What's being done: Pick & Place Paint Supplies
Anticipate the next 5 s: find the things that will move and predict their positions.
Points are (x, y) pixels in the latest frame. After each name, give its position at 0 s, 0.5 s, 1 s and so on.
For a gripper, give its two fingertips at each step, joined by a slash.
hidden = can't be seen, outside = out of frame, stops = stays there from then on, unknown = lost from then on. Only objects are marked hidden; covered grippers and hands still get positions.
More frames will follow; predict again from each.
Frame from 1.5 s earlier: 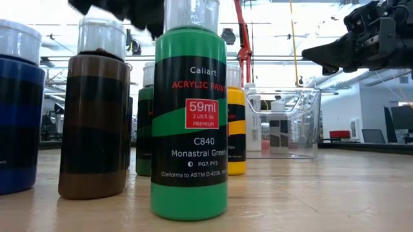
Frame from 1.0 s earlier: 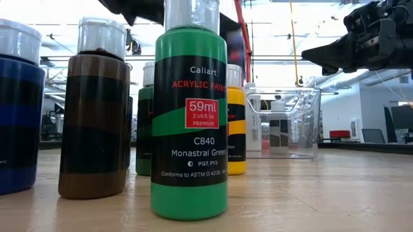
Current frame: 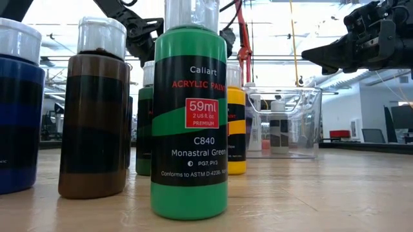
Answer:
robot's left gripper: (252, 100)/(253, 99) (251, 83)/(254, 77) outside (117, 32)/(113, 31) (133, 65)/(104, 59) (147, 84)/(116, 82) (152, 93)/(125, 91) (153, 90)/(127, 87) (155, 92)/(133, 87) (155, 94)/(132, 87) (152, 92)/(128, 84)

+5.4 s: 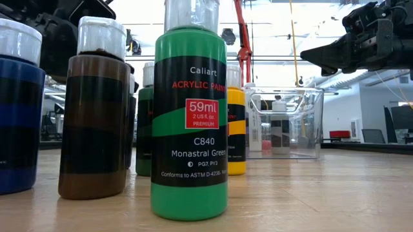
black paint bottle: (120, 122) (154, 36) (208, 65) (263, 93) (260, 116) (259, 119) (262, 128) stops
robot's left gripper: (148, 94)/(139, 91) (176, 6)/(170, 1) (256, 15)/(255, 13) (266, 67)/(265, 66) (267, 86)/(266, 86) (266, 91)/(265, 90) (261, 67)/(262, 64) outside (16, 35)/(14, 35) (79, 67)/(79, 67) (103, 74)/(103, 74)

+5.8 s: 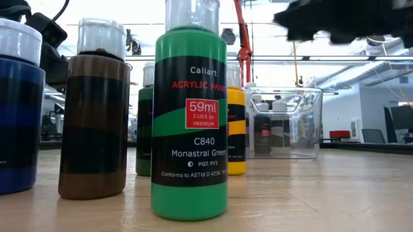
yellow paint bottle: (229, 121) (229, 121) (228, 120) (243, 127) (317, 157) (336, 160) (336, 160) (328, 160) (308, 125) (267, 3) (257, 1)
robot's left gripper: (103, 82)/(103, 82) (104, 82)/(103, 82) (103, 83)/(103, 83) (103, 84)/(103, 84) (103, 85)/(103, 85) (102, 90)/(102, 90) (97, 92)/(97, 92) (96, 93)/(96, 92) (97, 91)/(96, 91) (107, 58)/(107, 58) (127, 40)/(120, 37)
robot's right gripper: (277, 16)/(264, 19) outside/(223, 9) (241, 40)/(216, 48) (224, 69)/(203, 72) (243, 65)/(212, 63) (334, 35)/(299, 63) (334, 93)/(320, 117) (339, 182)/(319, 180) (302, 138)/(294, 138) outside outside

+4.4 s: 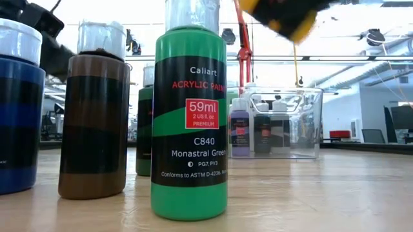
yellow paint bottle: (269, 3) (259, 1) (248, 3) (244, 4) (244, 5) (235, 12) (232, 10) (230, 9) (234, 26) (245, 65) (255, 87)
robot's left gripper: (105, 68)/(104, 68) (119, 35)/(114, 33) (153, 51)/(142, 52) (182, 14)/(165, 12) outside outside outside outside outside (253, 53)/(255, 52) (256, 63)/(257, 62)
robot's right gripper: (264, 15)/(261, 18) outside outside outside outside/(229, 4) (230, 10)/(226, 16) (230, 8)/(226, 13) (231, 17)/(227, 22) outside outside outside

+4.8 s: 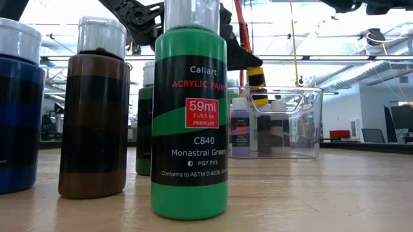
yellow paint bottle: (256, 81) (254, 96) (251, 110) (248, 125) stops
robot's left gripper: (256, 65)/(258, 65) (252, 59)/(253, 58) (253, 79)/(254, 79) (253, 93)/(255, 94) (253, 93)/(256, 93) outside (107, 23)/(106, 22) (110, 64)/(109, 63) (105, 71)/(103, 70) (104, 71)/(102, 71) (101, 75)/(99, 74)
robot's right gripper: outside outside outside outside outside outside outside (224, 1)/(213, 15) outside outside outside/(177, 34)

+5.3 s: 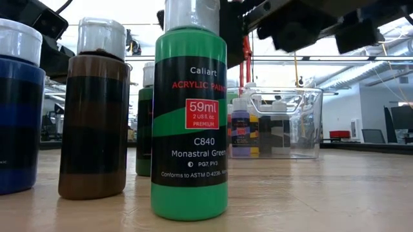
bright green paint bottle: (190, 108) (190, 108) (199, 87) (238, 14) (261, 71) (256, 92) (251, 113) (248, 126) stops
robot's left gripper: (101, 75)/(100, 74) (101, 76)/(99, 75) (101, 77)/(99, 77) (101, 78)/(99, 78) (101, 77)/(99, 77) (101, 78)/(99, 78) (101, 78)/(99, 78) (101, 78)/(99, 78) (104, 78)/(102, 77) (100, 90)/(98, 90) (64, 63)/(56, 61)
robot's right gripper: outside/(172, 42) (203, 11)/(161, 50) (189, 25)/(170, 43) outside (254, 48)/(254, 50) (248, 83)/(249, 83) (241, 95)/(243, 96) (240, 79)/(242, 82) (300, 16)/(297, 21) (313, 42)/(312, 43) (313, 44)/(312, 45)

